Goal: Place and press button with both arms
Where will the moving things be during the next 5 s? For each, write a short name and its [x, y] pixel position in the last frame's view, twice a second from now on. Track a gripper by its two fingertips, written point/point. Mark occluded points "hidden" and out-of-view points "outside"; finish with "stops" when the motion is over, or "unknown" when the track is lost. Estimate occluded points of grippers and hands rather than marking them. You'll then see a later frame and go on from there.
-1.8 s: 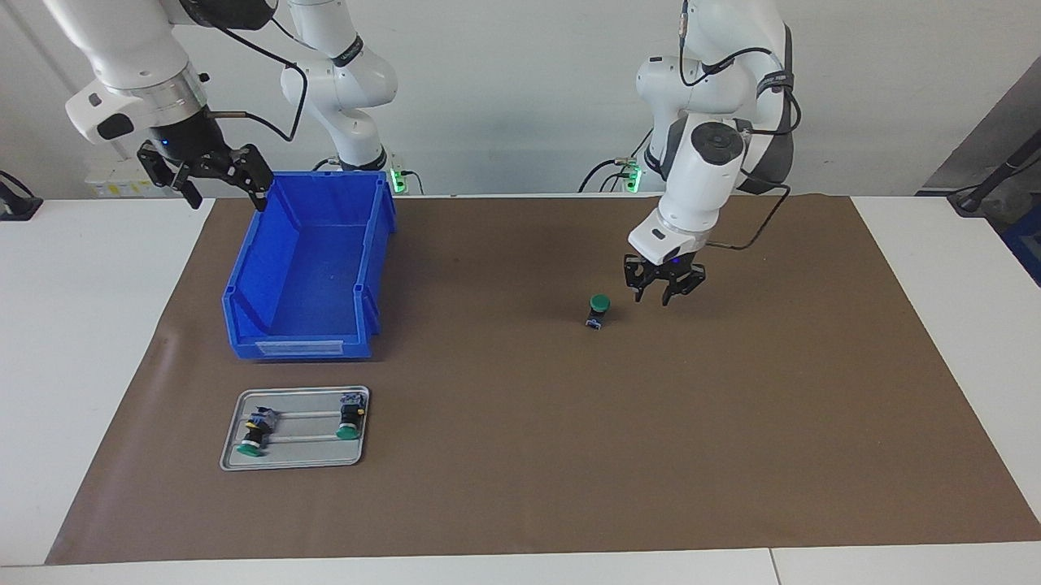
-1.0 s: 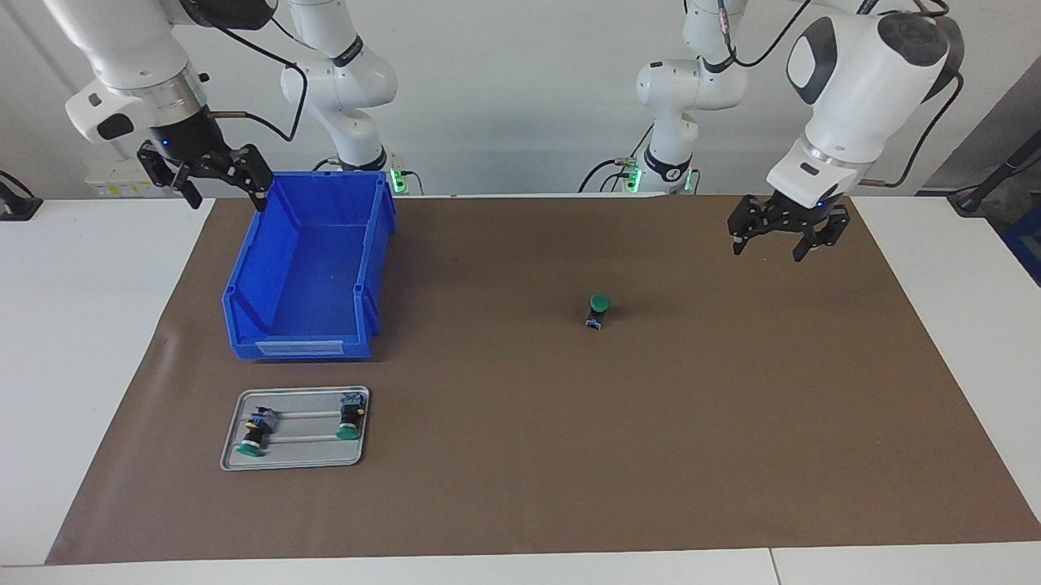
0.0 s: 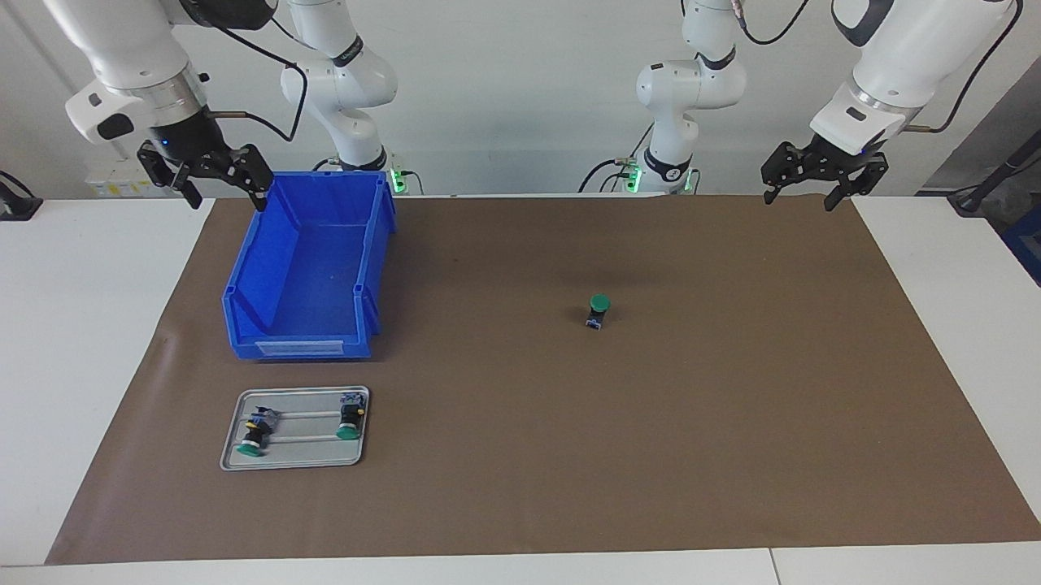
robot's right gripper: [200, 204]/[261, 207] [200, 204]/[261, 207] [200, 204]/[261, 207] [200, 204]/[261, 207] [200, 204]/[261, 207] [201, 204]/[262, 206] [275, 216]/[335, 216] [427, 255]/[480, 256] [520, 281]/[567, 287] [574, 301]/[617, 313] [584, 306]/[627, 316]

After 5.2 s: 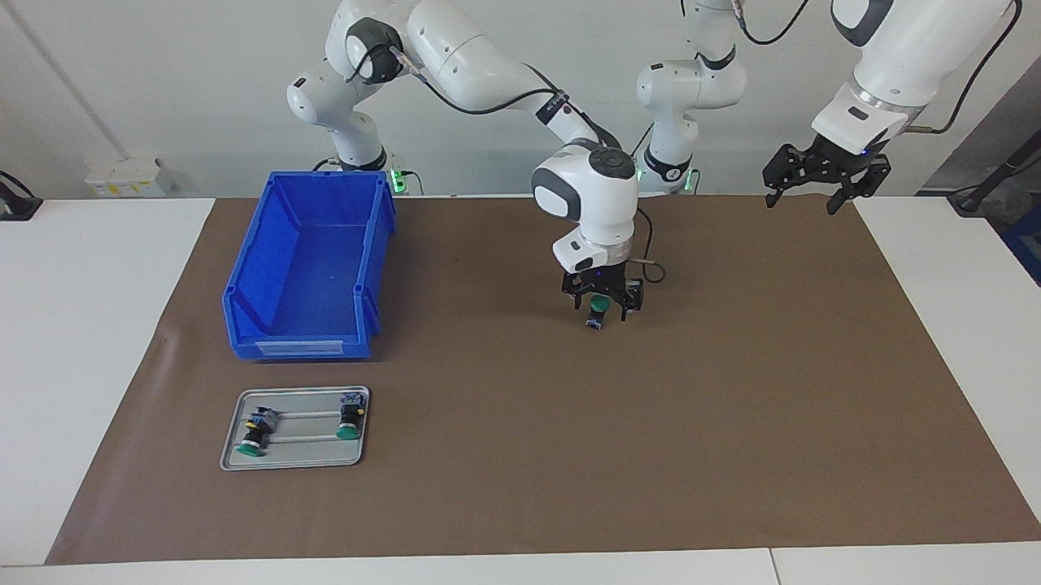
green-capped push button: [597, 312] [597, 312] [597, 312] [597, 313] [578, 314] [484, 302] [390, 289] [308, 278] [298, 283] [308, 286] [309, 288]
robot's right gripper: [579, 308]/[622, 319] [576, 308]/[618, 319] [582, 310]/[618, 319] [591, 317]/[606, 320] [589, 320]/[604, 324] [528, 301]/[546, 305] [376, 289]/[397, 290] [304, 283]/[323, 282] [294, 287]/[311, 286] [305, 290]/[321, 289] [290, 290]/[329, 288]

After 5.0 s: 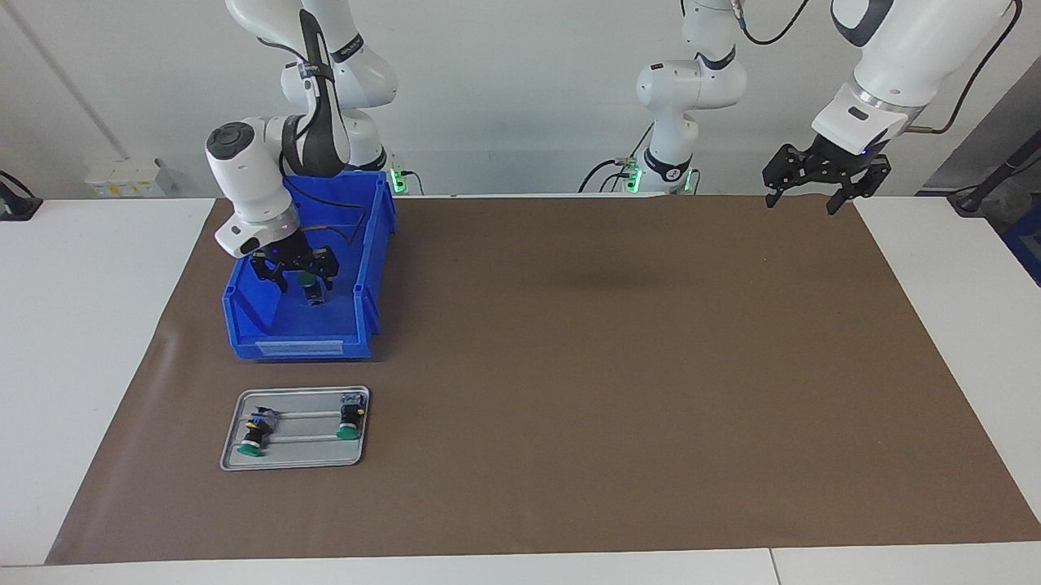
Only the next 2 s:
robot's right gripper: [288, 290]/[329, 288] [253, 263]/[304, 262] [200, 216]/[260, 217] [176, 205]/[239, 209] [183, 205]/[246, 208]

